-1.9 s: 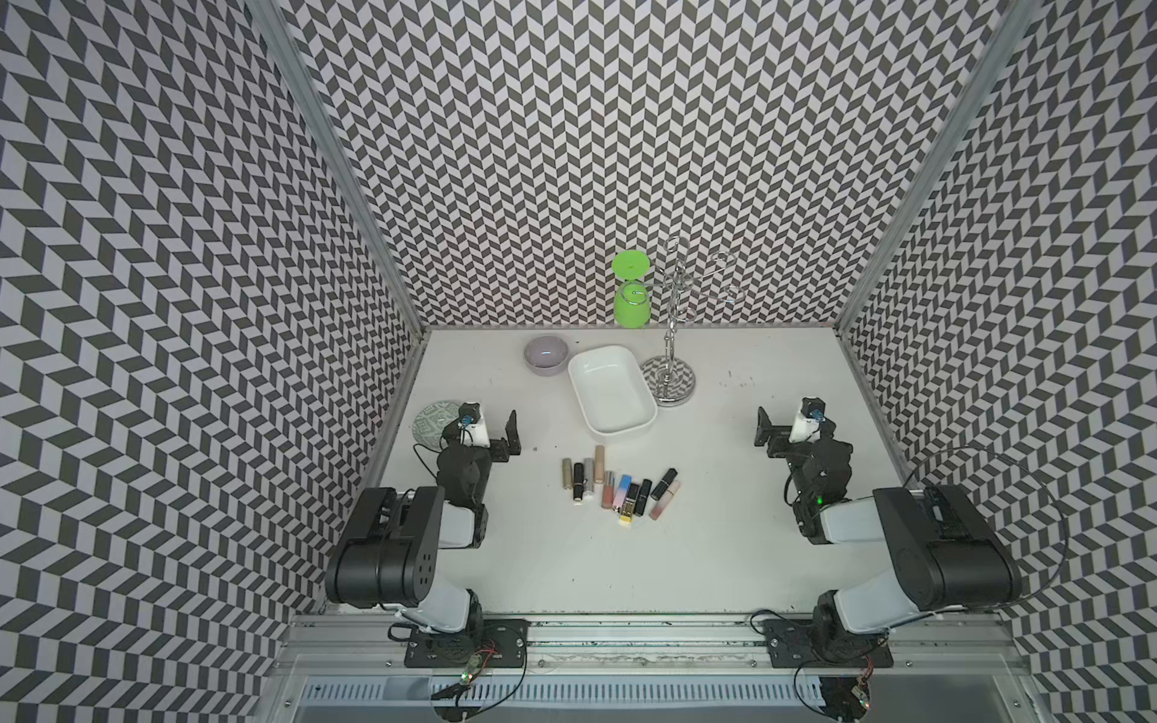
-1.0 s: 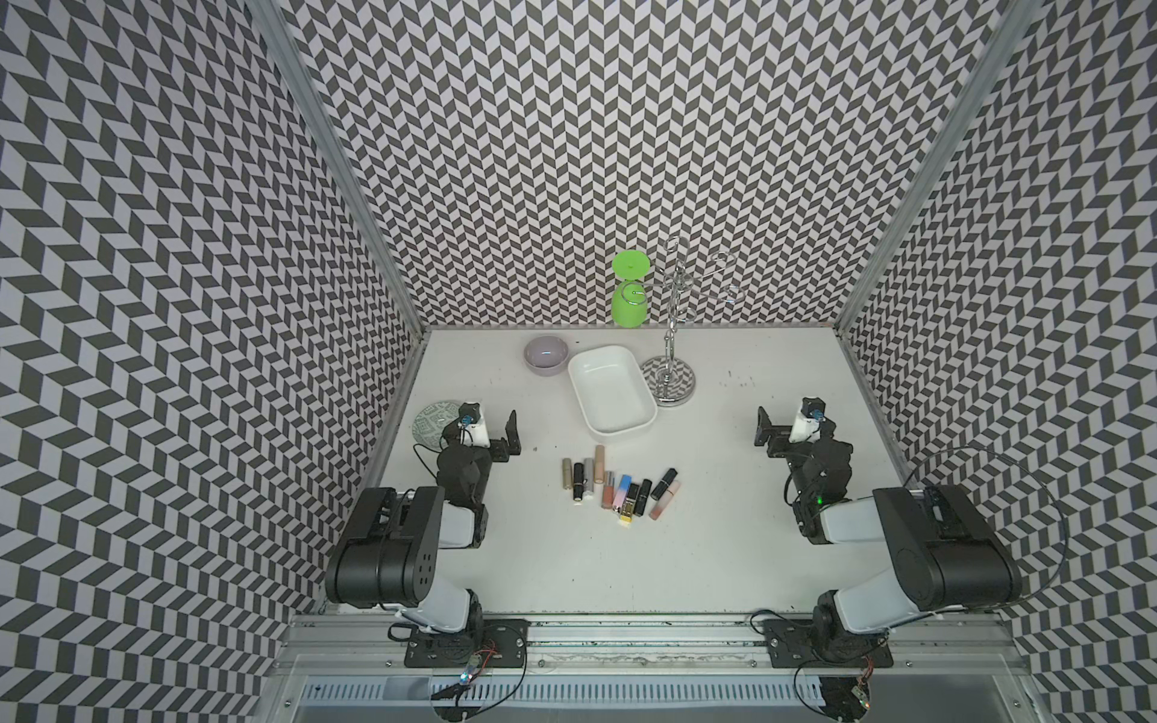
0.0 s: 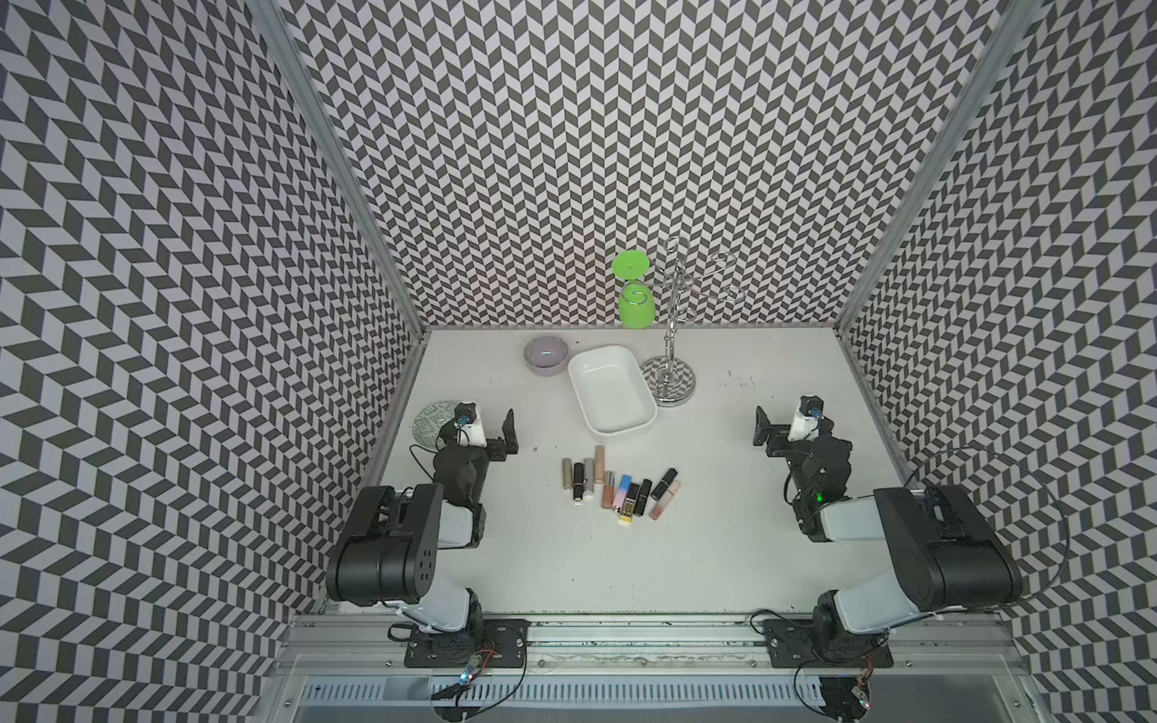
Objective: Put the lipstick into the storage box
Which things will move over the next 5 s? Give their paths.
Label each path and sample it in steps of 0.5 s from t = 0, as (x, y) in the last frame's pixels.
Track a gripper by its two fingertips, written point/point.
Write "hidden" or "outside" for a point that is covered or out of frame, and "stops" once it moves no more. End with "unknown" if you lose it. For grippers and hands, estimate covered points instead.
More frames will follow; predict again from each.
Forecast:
white storage box: (613, 390) (613, 390) (613, 390) (613, 390) (613, 390) (613, 390) (611, 394) (605, 407) (619, 408) (633, 416) (636, 424)
robot's left gripper: (467, 411)/(511, 412) (473, 387)/(517, 388) (525, 414)/(563, 411) (532, 435)/(568, 428) stops
robot's right gripper: (759, 408)/(805, 408) (777, 368)/(821, 381) (734, 379)/(770, 397) (654, 428)/(683, 447) (620, 418)/(646, 440) (624, 417)/(650, 438) (637, 420)/(652, 431) (650, 422)/(657, 426) (673, 413)/(678, 415) (686, 408)/(692, 408) (685, 414)/(691, 413)

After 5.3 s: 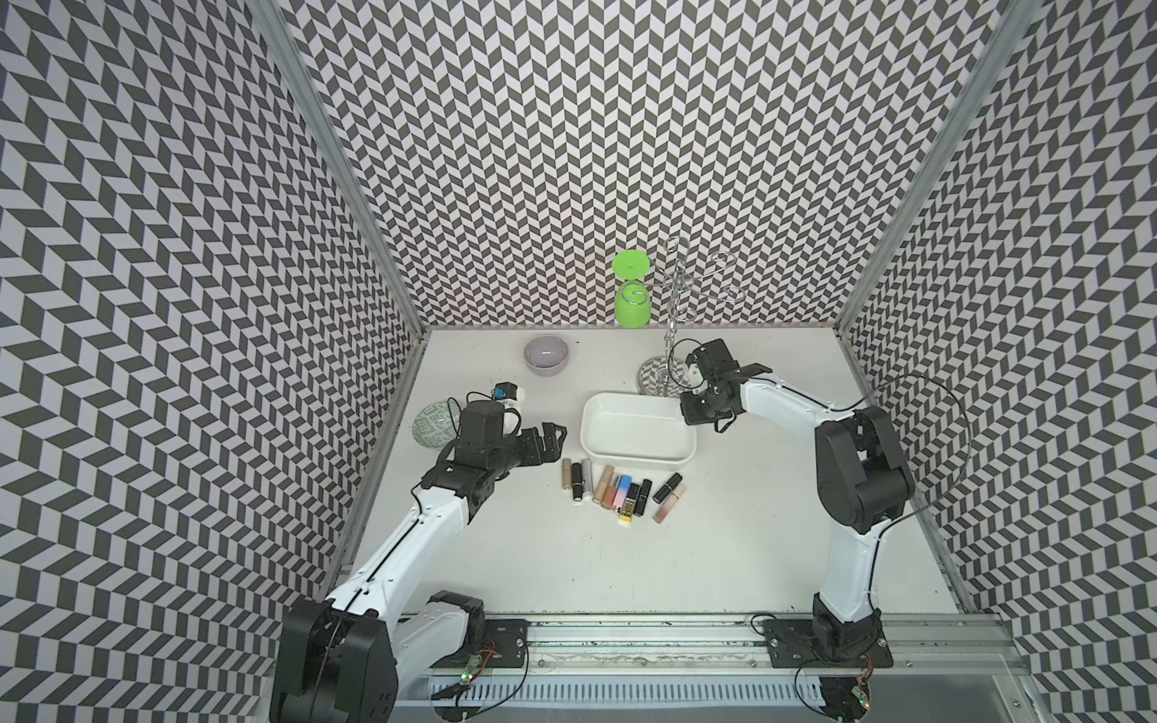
pink lip gloss tube: (669, 502) (678, 510) (686, 516) (694, 523) (702, 530) (706, 535) (705, 534) (714, 538) (714, 480) (710, 406) (688, 369)
robot's left gripper: (526, 435)/(565, 431) (527, 434)/(566, 430) (546, 445)/(583, 446) (580, 469)/(616, 481) (590, 480)/(626, 494) (587, 476)/(624, 490) (585, 475)/(622, 489) (589, 478)/(625, 491) (618, 489)/(647, 503) (652, 439)/(675, 458) (622, 376)/(641, 388)
robot's right gripper: (684, 416)/(690, 415) (674, 416)/(701, 414) (698, 398)/(730, 406) (703, 487)/(740, 501) (685, 525)/(721, 542) (681, 535)/(716, 546) (692, 534)/(716, 539) (705, 537)/(718, 540) (724, 525)/(734, 528) (735, 404)/(744, 406) (672, 373)/(677, 371)

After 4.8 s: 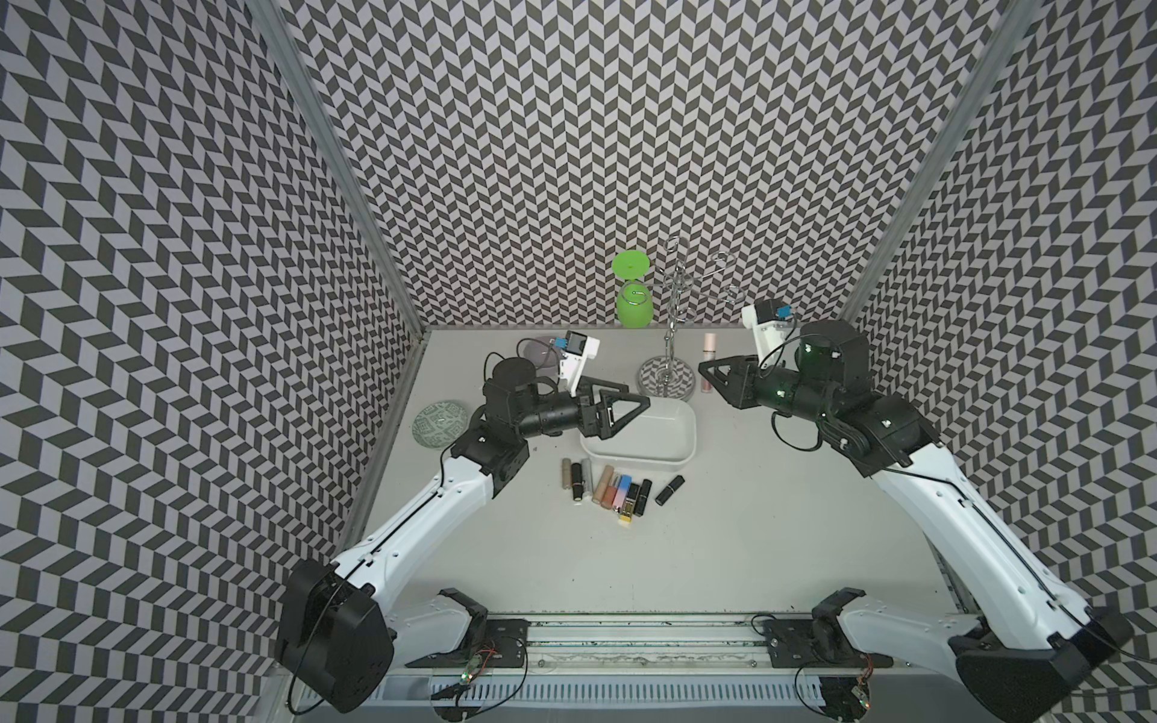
pink lip gloss tube: (709, 361) (656, 380) (628, 392) (621, 391) (615, 401) (608, 414) (602, 427) (609, 428) stops
robot's left gripper: (630, 390)/(650, 403) (619, 375)/(636, 386) (623, 377)/(633, 383) (623, 378)/(626, 379) (616, 364)/(622, 365) (613, 381)/(620, 380) (604, 417)/(611, 417) (608, 420)/(616, 420) (607, 418)/(614, 419) (603, 421)/(616, 422) (615, 391)/(631, 390)
robot's right gripper: (700, 368)/(707, 367) (650, 383)/(654, 380) (620, 403)/(622, 400) (616, 397)/(618, 394) (616, 393)/(629, 384) (623, 379)/(646, 371) (629, 397)/(653, 389) (633, 445)/(655, 438) (623, 443)/(643, 438) (625, 441)/(645, 436) (630, 427)/(651, 423)

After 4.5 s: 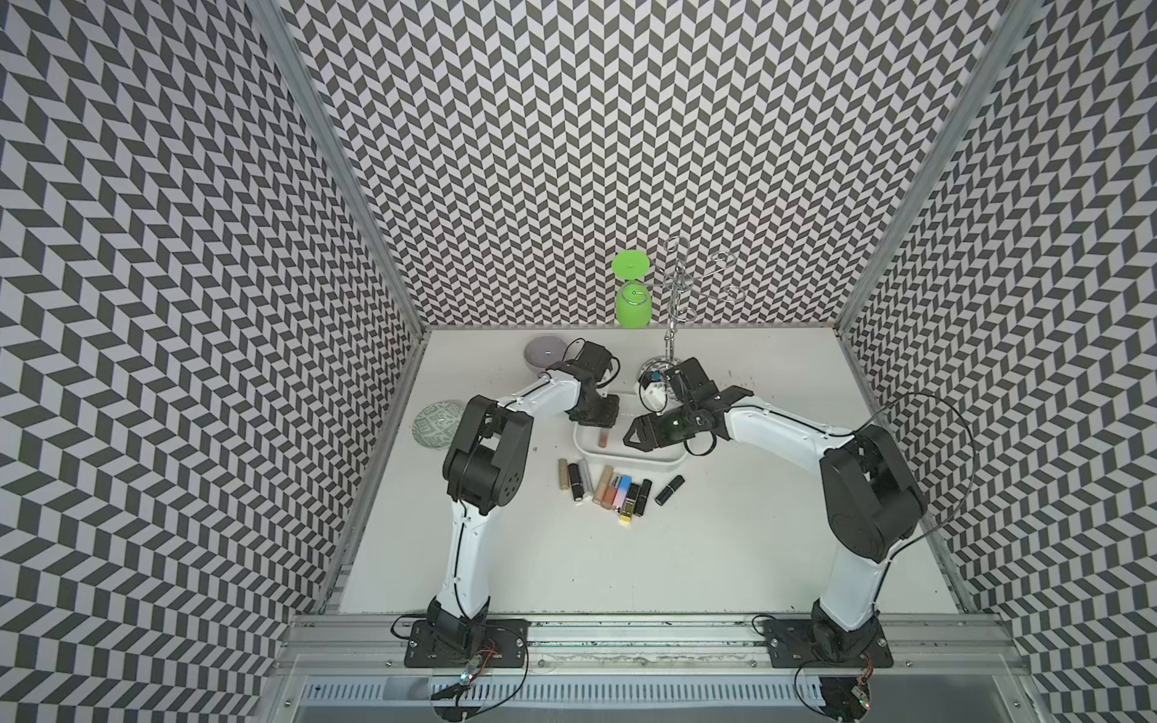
black lipstick: (669, 488) (669, 488) (669, 488) (669, 488) (669, 488) (669, 488) hidden hidden hidden hidden (701, 399)
robot's left gripper: (603, 421)/(616, 422) (615, 391)/(631, 391) (598, 415)/(615, 416) (615, 471)/(635, 479) (615, 485)/(637, 505) (616, 482)/(638, 509) (617, 480)/(639, 507) (617, 478)/(640, 505) (617, 478)/(640, 503) (614, 459)/(634, 469) (642, 415)/(652, 425)
robot's right gripper: (625, 441)/(645, 436) (630, 427)/(651, 423) (656, 447)/(680, 446) (674, 497)/(703, 507) (665, 495)/(692, 510) (655, 484)/(682, 498) (659, 490)/(681, 497) (673, 493)/(691, 496) (684, 501)/(695, 502) (712, 498)/(723, 500) (692, 404)/(701, 404)

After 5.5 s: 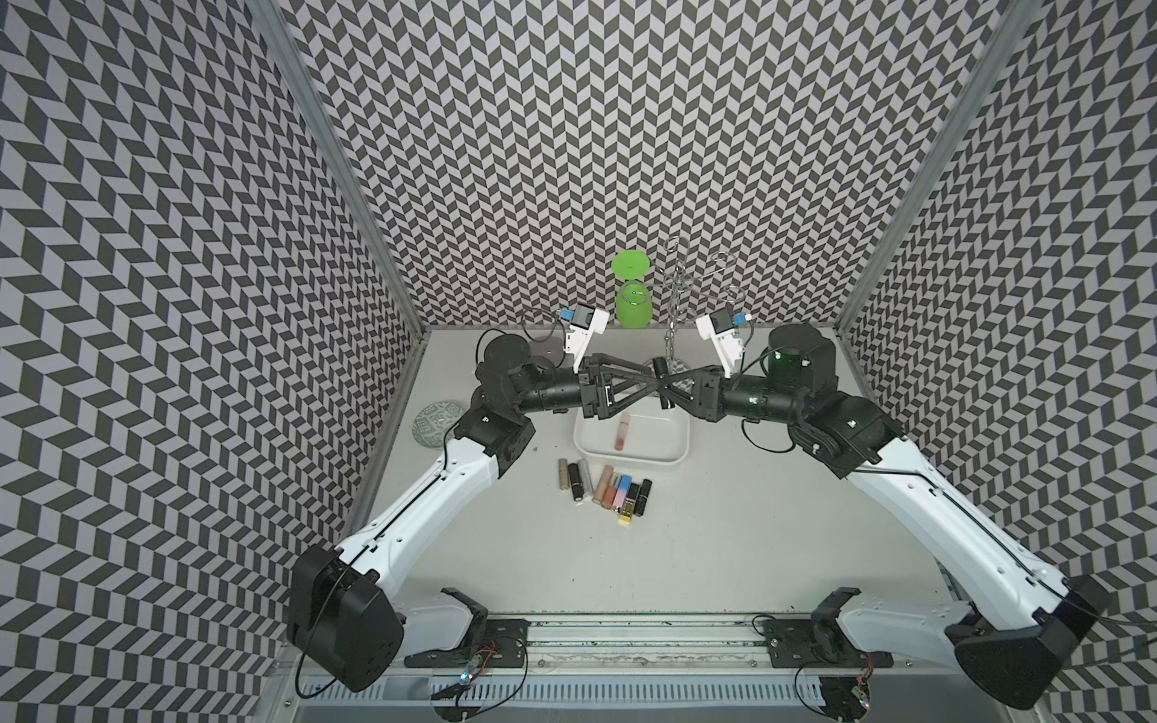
black lipstick: (662, 383) (654, 389) (647, 394) (645, 396) (645, 399) (643, 405) (641, 416) (638, 427) (639, 437) (641, 437) (648, 436)
robot's left gripper: (651, 370)/(657, 382) (651, 371)/(656, 379) (645, 363)/(649, 369) (650, 369)/(652, 371) (651, 373)/(653, 375) (640, 369)/(646, 370) (631, 401)/(639, 402) (643, 411)/(650, 413) (643, 424)/(651, 425) (640, 424)/(652, 426) (644, 410)/(657, 412)
robot's right gripper: (656, 385)/(661, 384) (641, 388)/(645, 386) (639, 394)/(642, 392) (638, 395)/(641, 393) (637, 393)/(645, 388) (666, 382)/(689, 379) (665, 413)/(691, 408) (657, 428)/(682, 422) (655, 436)/(681, 430) (657, 441)/(683, 435) (661, 451)/(686, 446)

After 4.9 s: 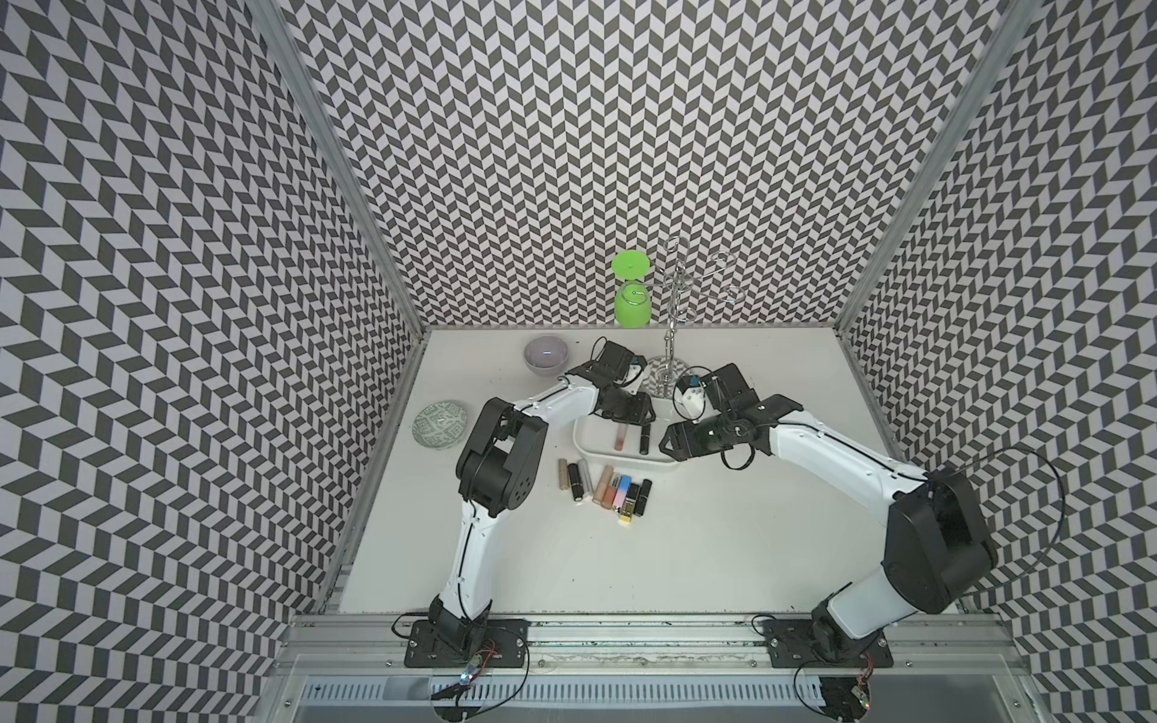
black lipstick: (645, 436) (656, 437) hidden hidden hidden hidden hidden hidden (676, 441) stops
gold lipstick: (562, 474) (562, 474) (562, 474) (562, 474) (562, 474) (562, 473) (562, 472) (554, 470) (566, 431) (621, 404) (642, 394)
robot's left gripper: (643, 416)/(656, 418) (639, 388)/(656, 390) (594, 423)/(614, 425) (548, 459)/(575, 458) (542, 482)/(567, 480) (546, 486)/(569, 484) (556, 476)/(570, 475) (556, 473)/(564, 473) (557, 434)/(565, 432) (628, 401)/(631, 402) (644, 393)/(646, 396)
robot's right gripper: (660, 448)/(685, 443) (660, 448)/(685, 444) (635, 472)/(660, 465) (632, 469)/(658, 462) (635, 466)/(663, 458) (637, 465)/(664, 457) (642, 462)/(670, 455) (646, 461)/(673, 454) (632, 432)/(655, 428) (657, 374)/(669, 371) (656, 377)/(662, 376)

